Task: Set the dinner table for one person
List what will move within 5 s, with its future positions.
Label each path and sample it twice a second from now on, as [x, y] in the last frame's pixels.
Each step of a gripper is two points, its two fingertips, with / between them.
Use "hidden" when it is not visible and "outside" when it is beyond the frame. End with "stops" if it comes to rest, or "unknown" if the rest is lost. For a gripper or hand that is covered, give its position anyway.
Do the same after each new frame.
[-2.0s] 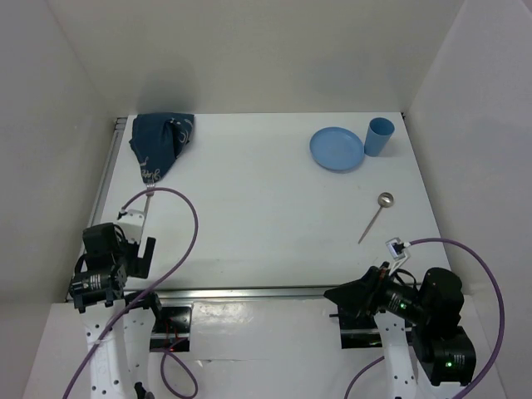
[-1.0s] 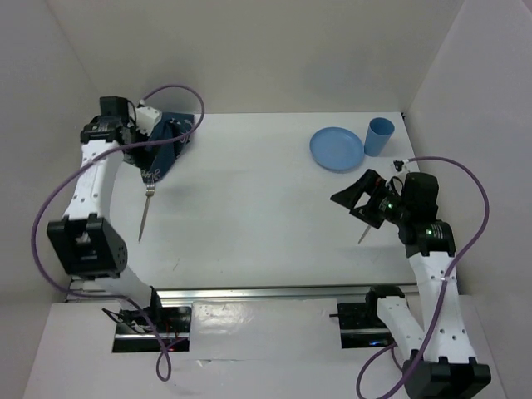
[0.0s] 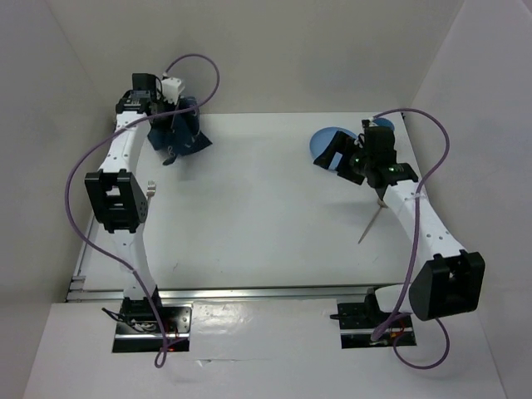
dark blue cloth placemat: [178, 134] [225, 169] [225, 184] [225, 186] [225, 186] [225, 186] [224, 184] [229, 188] [232, 189] [261, 185] [261, 188]
robot's left gripper: [175, 128]/[175, 128] [210, 158]/[211, 159] [168, 176]/[189, 182] [158, 183]/[180, 188] [206, 194]/[221, 214] [227, 201]/[239, 225] [230, 205]/[231, 207] [212, 182]/[212, 182] [205, 186]/[205, 186] [200, 193]/[200, 193] [209, 215]/[209, 215]
robot's right gripper: [316, 161]/[338, 172] [315, 169]/[337, 178] [289, 189]/[312, 196] [281, 168]/[298, 172] [269, 168]/[283, 171] [284, 175]/[297, 181] [282, 181]/[298, 188] [262, 199]/[280, 202] [261, 195]/[261, 195] [293, 165]/[314, 171] [303, 208]/[325, 216]

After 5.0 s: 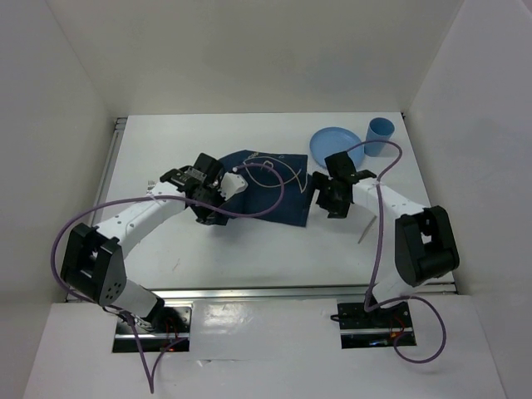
dark blue cloth placemat: [261, 188] [261, 188] [240, 173] [244, 138] [244, 140] [241, 126] [247, 159] [241, 194] [241, 195] [248, 204] [254, 212]
robot's left gripper: [209, 215]/[209, 215] [207, 215]/[207, 215] [183, 178]/[183, 178] [163, 102]/[163, 102] [163, 98]/[163, 98] [166, 89]/[166, 89] [180, 166]/[180, 166] [173, 206]/[185, 229] [169, 199]/[187, 212] [173, 211]/[190, 226] [183, 222]/[199, 238]
robot's right gripper: [304, 207]/[327, 215] [297, 221]/[306, 225] [305, 174]/[305, 174] [329, 93]/[329, 93] [322, 91]/[322, 91] [317, 88]/[317, 88] [313, 184]/[313, 184] [307, 204]/[322, 210] [296, 211]/[296, 211] [305, 224]/[305, 224] [320, 230]/[320, 230]

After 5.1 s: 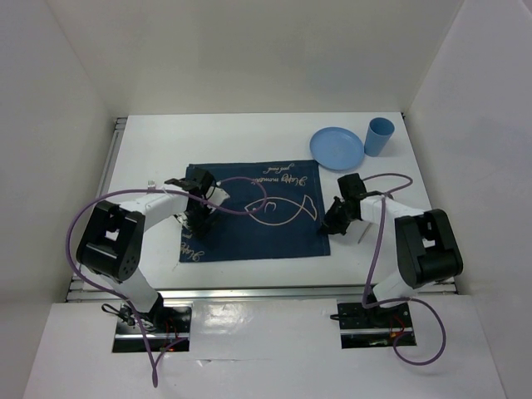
blue plate: [337, 149] [337, 149] [337, 149] [337, 149] [337, 149] [336, 149] [333, 147] [293, 146] [263, 187] [256, 223] [256, 224]
robot's left gripper: [183, 222]/[199, 238] [183, 223]/[199, 239] [183, 225]/[199, 241] [181, 194]/[201, 212] [173, 193]/[194, 208] [169, 196]/[191, 210] [168, 196]/[190, 210] [164, 198]/[187, 211] [151, 199]/[176, 209] [152, 198]/[176, 208] [147, 198]/[171, 209]
robot's right gripper: [320, 232]/[320, 232] [322, 240]/[322, 240] [322, 239]/[322, 239] [335, 189]/[347, 202] [344, 169]/[348, 184] [344, 162]/[346, 175] [342, 169]/[342, 169] [316, 161]/[316, 161] [282, 201]/[282, 201] [281, 223]/[281, 223] [274, 216]/[293, 219]

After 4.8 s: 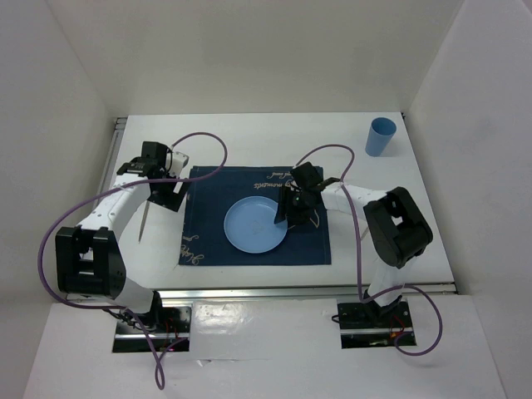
metal spoon: [377, 214] [377, 214] [377, 214] [377, 214] [375, 214] [318, 211] [305, 217] [302, 221] stops
robot's left gripper: [151, 198]/[175, 208] [144, 204]/[162, 213] [142, 214]/[162, 222] [145, 212]/[165, 219] [144, 209]/[165, 216] [144, 209]/[165, 215] [144, 208]/[165, 215] [143, 208]/[164, 214] [143, 205]/[164, 213] [140, 206]/[156, 211] [150, 213]/[150, 213]
robot's right gripper: [275, 222]/[288, 223] [279, 193]/[301, 196] [349, 197]/[369, 213] [362, 219]/[377, 230] [370, 221]/[370, 221] [315, 211]/[315, 211] [301, 230]/[301, 230] [303, 229]/[303, 229] [292, 217]/[312, 218] [292, 197]/[313, 201] [303, 187]/[324, 193]

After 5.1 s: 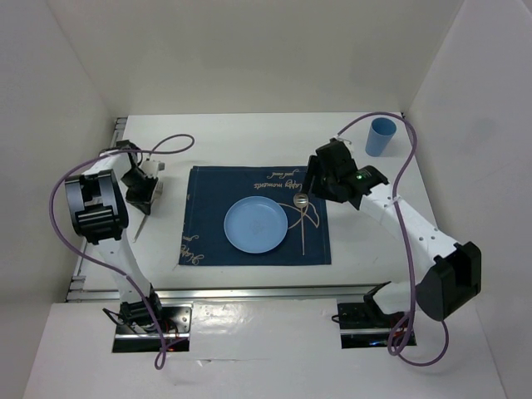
blue cup: [380, 136] [380, 136] [380, 136] [380, 136] [380, 136] [380, 136] [380, 136] [380, 136] [378, 138] [351, 139] [313, 160]
metal fork: [149, 209] [160, 192] [197, 210] [203, 220] stops
robot's left gripper: [150, 213]/[150, 213] [163, 197]/[163, 197] [200, 216]/[200, 216] [203, 226]/[203, 226] [203, 224]/[203, 224] [195, 224]/[209, 223] [193, 199]/[209, 199] [163, 192]/[179, 190] [158, 192]/[174, 191] stops
robot's right gripper: [304, 188]/[326, 194] [308, 185]/[329, 192] [308, 184]/[330, 191] [312, 185]/[333, 193] [312, 185]/[333, 193] [312, 187]/[333, 194] [331, 168]/[353, 180] [390, 118]/[407, 133] [392, 139]/[392, 139] [373, 138]/[373, 138] [319, 156]/[319, 156]

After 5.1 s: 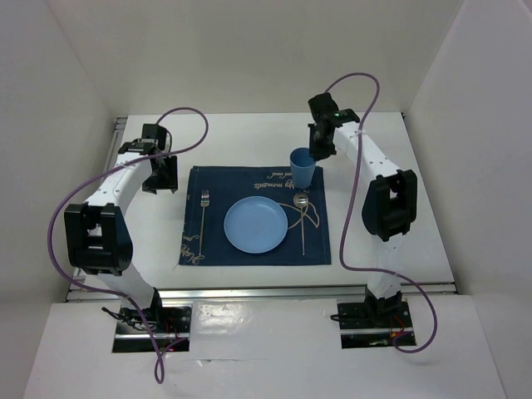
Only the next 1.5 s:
robot's right gripper: [317, 159]/[317, 159] [314, 161]/[315, 161] [302, 161]/[324, 163] [356, 172]/[378, 187]

